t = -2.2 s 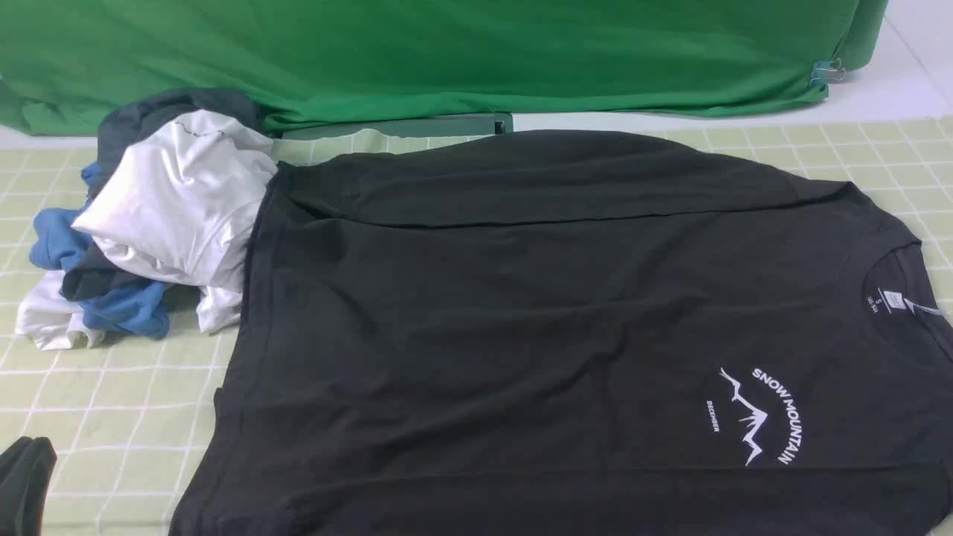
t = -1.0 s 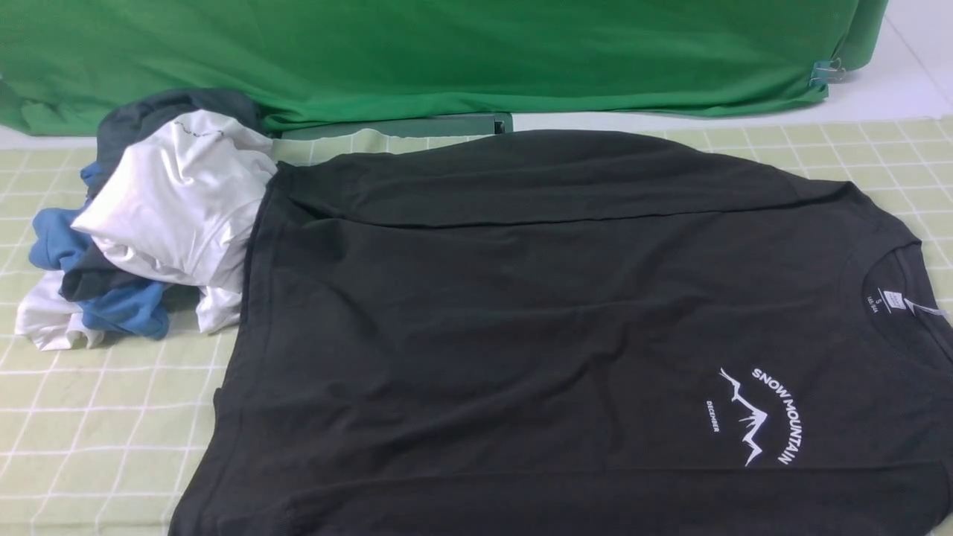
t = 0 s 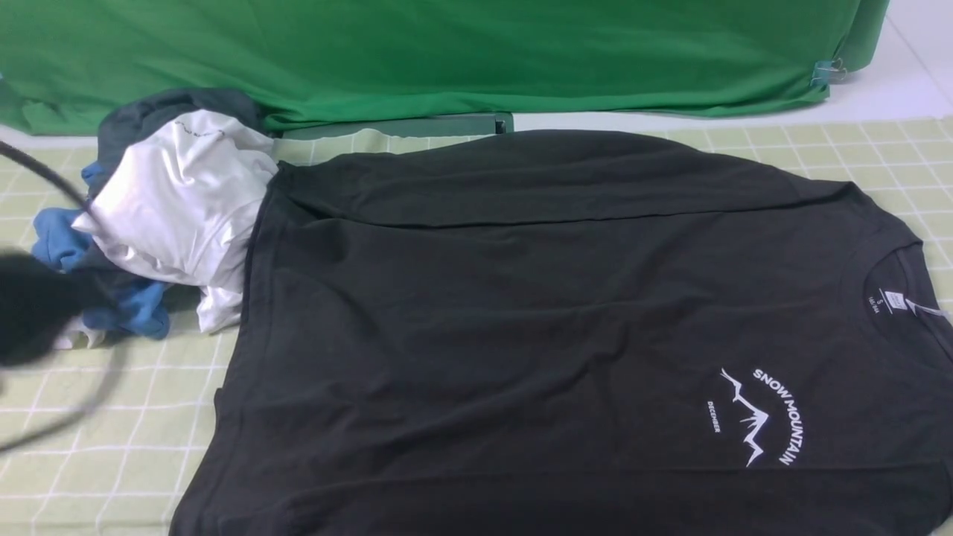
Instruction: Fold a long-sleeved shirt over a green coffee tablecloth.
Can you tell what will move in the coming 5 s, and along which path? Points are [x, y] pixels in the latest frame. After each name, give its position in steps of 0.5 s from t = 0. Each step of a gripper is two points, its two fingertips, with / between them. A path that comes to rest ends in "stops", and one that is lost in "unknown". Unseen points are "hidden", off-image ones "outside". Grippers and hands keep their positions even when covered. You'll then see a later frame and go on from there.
robot's left gripper: [78, 282]/[80, 282] [200, 504]/[200, 504] [208, 518]/[243, 528] [229, 525]/outside [243, 531]/[245, 532] [246, 261]/[248, 261] [259, 190]/[261, 191] [273, 199]/[297, 212] [267, 238]/[284, 243] [267, 348]/[268, 348] [231, 395]/[233, 395]
robot's right gripper: outside outside [895, 335]/[895, 335] [887, 338]/[888, 337] [887, 337]/[889, 337] [887, 319]/[890, 318] [871, 365]/[877, 362] [818, 467]/[856, 439] outside/[758, 506] [696, 535]/[718, 508] outside

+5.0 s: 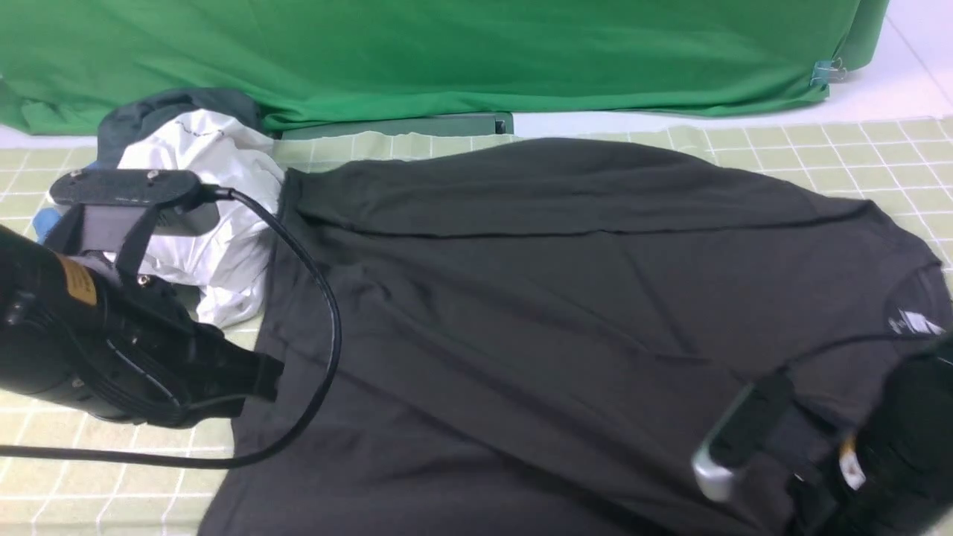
black long-sleeved shirt: [581, 354] [609, 376] [615, 381] [615, 381] [615, 381] [614, 384] [613, 387] stops
robot's left gripper: [231, 395]/[233, 395] [243, 381]/[245, 381] [306, 262]/[312, 262] [326, 263]/[361, 255] [324, 251]/[378, 231] [354, 247]/[359, 246] [336, 190]/[341, 190] [317, 300]/[324, 300] [309, 421]/[318, 421] [242, 451]/[312, 459] outside
robot's right gripper: outside outside outside outside outside outside [891, 469]/[919, 453] [916, 408]/[917, 408] stops

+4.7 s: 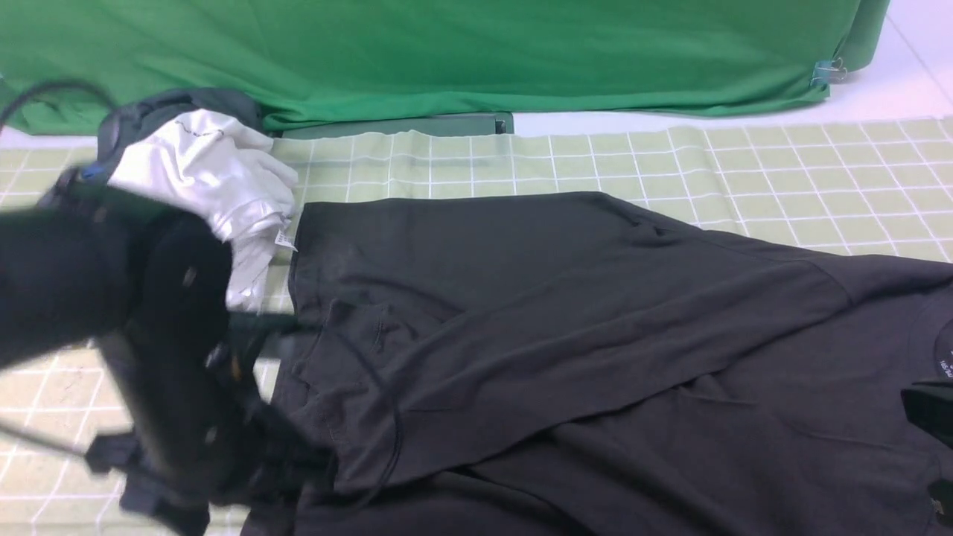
black long-sleeved shirt: [612, 393] [612, 393] [612, 393] [608, 393] [608, 393] [608, 392] [605, 376] [598, 337] [589, 301] [586, 283] [585, 284]
robot's left gripper: [209, 534]/outside outside outside outside outside outside outside [217, 322]/[220, 321] [270, 213]/[272, 212] [295, 196]/[299, 195] [255, 138]/[296, 129]
robot's right gripper: [914, 412]/[919, 410] [914, 413]/[920, 410] [907, 520]/[913, 516] outside outside outside outside [749, 402]/[752, 396] [698, 233]/[701, 228] [657, 214]/[661, 209] [659, 179]/[685, 158]

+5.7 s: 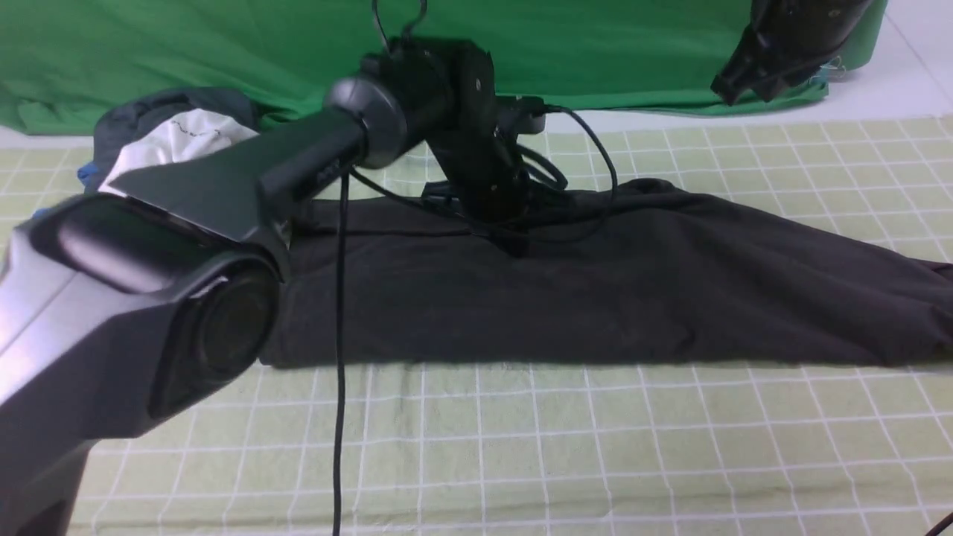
robot's left gripper: [527, 249]/[528, 249] [467, 149]/[468, 149] [503, 194]/[504, 194] [463, 212]/[464, 213] [412, 149]/[413, 150] [413, 266]/[415, 266] [386, 338]/[387, 339] [384, 338]/[385, 338] [384, 338]/[385, 338] [382, 335]/[384, 336] [359, 251]/[361, 251]
robot's right gripper: [741, 108]/[742, 107] [800, 86]/[801, 86] [862, 172]/[862, 172] [859, 163]/[859, 163] [878, 165]/[879, 165] outside [913, 296]/outside [919, 294]/[926, 294] [947, 255]/[948, 255] outside [931, 314]/outside

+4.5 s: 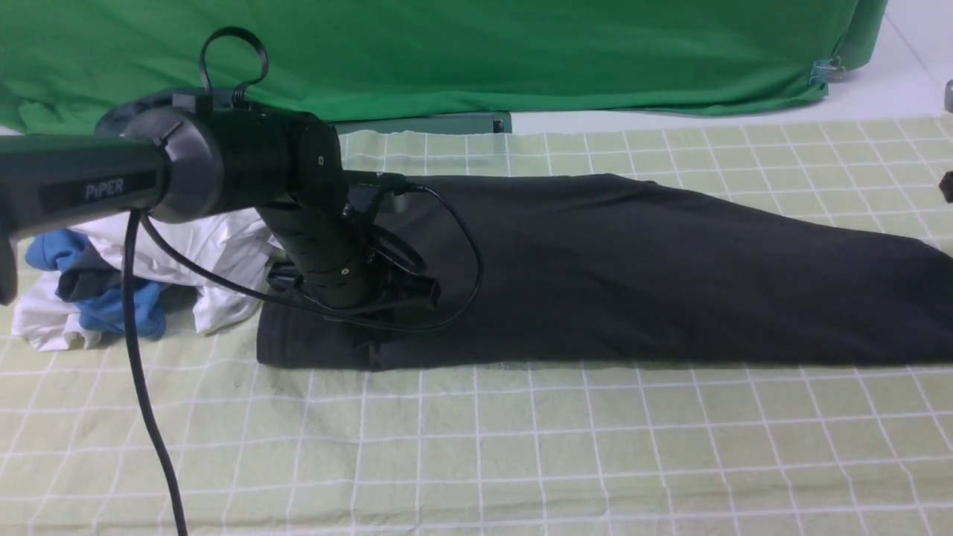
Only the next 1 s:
robot's left gripper: [382, 335]/[384, 336] [359, 251]/[361, 251] [314, 177]/[316, 178]
robot's right gripper: outside [931, 314]/outside [930, 331]/[938, 331]

